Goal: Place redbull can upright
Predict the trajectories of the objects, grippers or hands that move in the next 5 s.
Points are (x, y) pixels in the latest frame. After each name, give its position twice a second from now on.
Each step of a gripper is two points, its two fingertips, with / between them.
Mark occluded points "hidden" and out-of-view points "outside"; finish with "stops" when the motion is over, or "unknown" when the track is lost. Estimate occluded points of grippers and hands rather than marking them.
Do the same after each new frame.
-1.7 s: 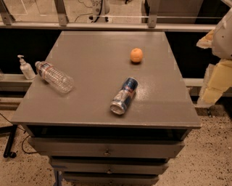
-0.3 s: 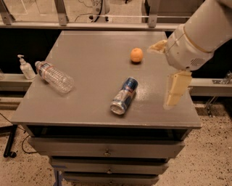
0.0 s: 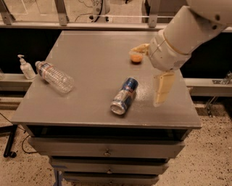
blue and silver Red Bull can: (124, 96) (124, 96) (124, 96) (124, 96) (124, 96) (124, 96) (124, 96) (124, 96) (124, 96) (123, 95) (119, 94)
robot gripper with yellow fingers: (130, 52)/(156, 105) (128, 53)/(156, 105) (123, 55)/(158, 104) (115, 58)/(160, 101) (106, 63)/(158, 93) (107, 59)/(156, 86) (110, 60)/(157, 86) (112, 65)/(159, 91) (112, 76)/(161, 98) (112, 82)/(150, 99) (112, 85)/(130, 92)

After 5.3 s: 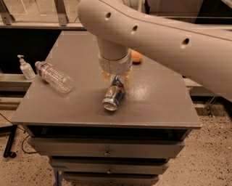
blue and silver Red Bull can: (115, 92) (115, 79) (118, 63) (116, 64) (120, 77) (127, 76) (132, 62) (128, 61) (122, 55) (119, 50) (119, 45)
robot gripper with yellow fingers: (108, 83)/(127, 88) (107, 72)/(127, 77) (110, 56)/(131, 62) (108, 57)/(130, 63) (108, 68)/(132, 74) (117, 66)/(137, 74) (124, 51)/(138, 62) (120, 50)/(134, 61) (114, 44)/(125, 52) (111, 38)/(118, 44) (112, 34)/(118, 37)

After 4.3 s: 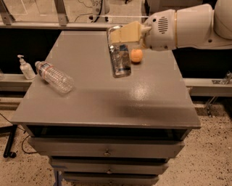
blue and silver Red Bull can: (119, 51) (119, 46) (119, 42) (119, 38) (119, 38) (124, 47) (130, 54) (134, 63) (138, 73) (139, 77) (138, 81)
robot gripper with yellow fingers: (111, 39)/(119, 46) (112, 35)/(118, 39) (112, 31)/(118, 33) (112, 29)/(117, 28) (112, 30)/(117, 28) (118, 42)/(123, 34) (124, 52)/(129, 39) (129, 63)/(134, 50) (134, 72)/(140, 61) (135, 77)/(141, 66) (135, 81)/(141, 70)

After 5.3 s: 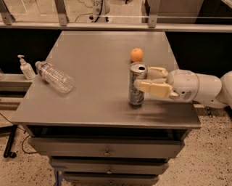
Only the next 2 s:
blue and silver Red Bull can: (137, 83) (138, 89) (138, 94) stops
robot gripper with yellow fingers: (135, 84)/(141, 72) (136, 91)/(140, 74) (136, 98)/(140, 77) (152, 115)/(139, 68) (161, 113)/(148, 62)

